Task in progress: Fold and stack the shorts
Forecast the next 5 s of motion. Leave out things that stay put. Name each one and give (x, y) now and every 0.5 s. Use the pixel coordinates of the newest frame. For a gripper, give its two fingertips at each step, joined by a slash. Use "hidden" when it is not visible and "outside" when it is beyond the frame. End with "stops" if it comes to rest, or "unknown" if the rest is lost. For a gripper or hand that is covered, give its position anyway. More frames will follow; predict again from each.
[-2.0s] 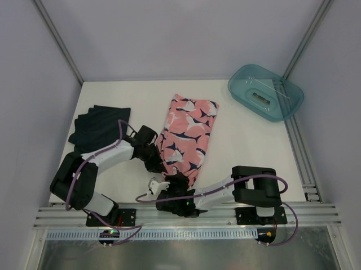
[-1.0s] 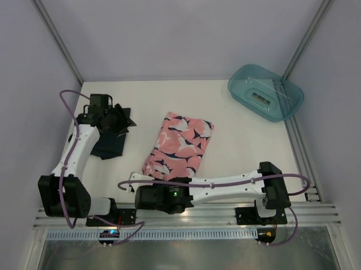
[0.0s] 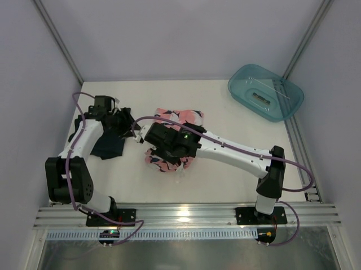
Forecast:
pink patterned shorts: (175, 140) (173, 160) (173, 163) (174, 159) (175, 153) (175, 146) (177, 139) (177, 139) (179, 142) stops
robot's left gripper: (135, 135)/(142, 129) (164, 134)/(169, 132) (175, 145)/(180, 144) (178, 145)/(183, 144) (170, 129)/(178, 126) (140, 111)/(148, 107) (147, 128)/(155, 124) (160, 128)/(168, 125) (157, 133)/(165, 130) (167, 121)/(174, 120) (169, 124)/(172, 123)
robot's right gripper: (170, 158)/(171, 156) (174, 181)/(175, 180) (176, 167)/(177, 166) (180, 145)/(181, 144) (181, 139)/(182, 138) (178, 134)/(179, 132) (186, 123)/(195, 115) (188, 128)/(197, 122) (196, 146)/(205, 141) (197, 128)/(205, 125) (199, 134)/(206, 133)

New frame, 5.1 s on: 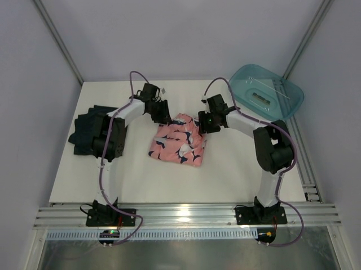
pink patterned shorts: (179, 141) (179, 141) (178, 142) (179, 142) (181, 143) (183, 146) (186, 147) (187, 147) (187, 147) (187, 147) (188, 144)
robot's left gripper: (167, 123)/(172, 122) (170, 122)/(173, 121) (169, 148)/(171, 147) (171, 127)/(176, 126) (174, 125)/(178, 124) (162, 118)/(169, 117) (151, 149)/(156, 147) (145, 144)/(151, 142) (149, 145)/(154, 142) (159, 144)/(164, 142) (164, 138)/(168, 136)
robot's right gripper: (199, 133)/(207, 132) (189, 131)/(193, 131) (186, 159)/(189, 159) (186, 142)/(189, 142) (193, 134)/(196, 134) (202, 147)/(206, 148) (179, 127)/(182, 127) (161, 156)/(164, 156) (162, 158)/(164, 158) (170, 161)/(172, 161) (178, 176)/(180, 176)

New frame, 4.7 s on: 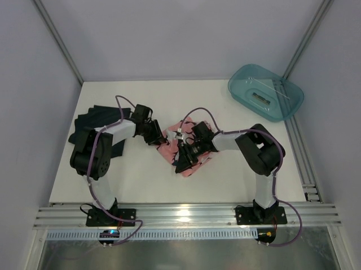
pink patterned shorts: (187, 146) (189, 143) (191, 142) (193, 142) (195, 142) (197, 142) (196, 139) (195, 138) (195, 138) (181, 132) (158, 127)
robot's left gripper: (161, 144)/(165, 141) (166, 134)/(171, 131) (159, 125)/(167, 122) (160, 148)/(169, 144) (166, 147)/(175, 142) (174, 146)/(181, 141) (174, 137)/(175, 136) (164, 139)/(175, 134) (173, 137)/(180, 133) (168, 132)/(168, 132) (136, 116)/(136, 116)
robot's right gripper: (176, 172)/(178, 172) (178, 176)/(180, 176) (202, 133)/(206, 133) (211, 144)/(216, 144) (211, 143)/(217, 144) (212, 144)/(218, 145) (216, 139)/(223, 140) (216, 142)/(223, 143) (216, 142)/(222, 144) (213, 140)/(219, 141) (212, 137)/(217, 138)

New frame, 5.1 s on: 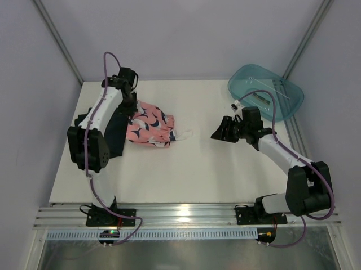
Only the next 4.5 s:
pink patterned shorts: (149, 125) (112, 123) (103, 129) (104, 130) (101, 131) stops
robot's left gripper: (132, 118)/(132, 118) (99, 107)/(99, 107) (71, 131)/(79, 131) (82, 115)/(97, 113) (87, 134)/(90, 132) (82, 140)/(85, 139) (124, 110)/(142, 106) (159, 130)/(177, 133) stops
robot's right gripper: (212, 137)/(217, 138) (211, 134)/(216, 135) (210, 136)/(216, 137) (211, 136)/(218, 137) (212, 135)/(219, 136) (211, 136)/(218, 137) (212, 128)/(227, 128) (219, 121)/(235, 121) stops

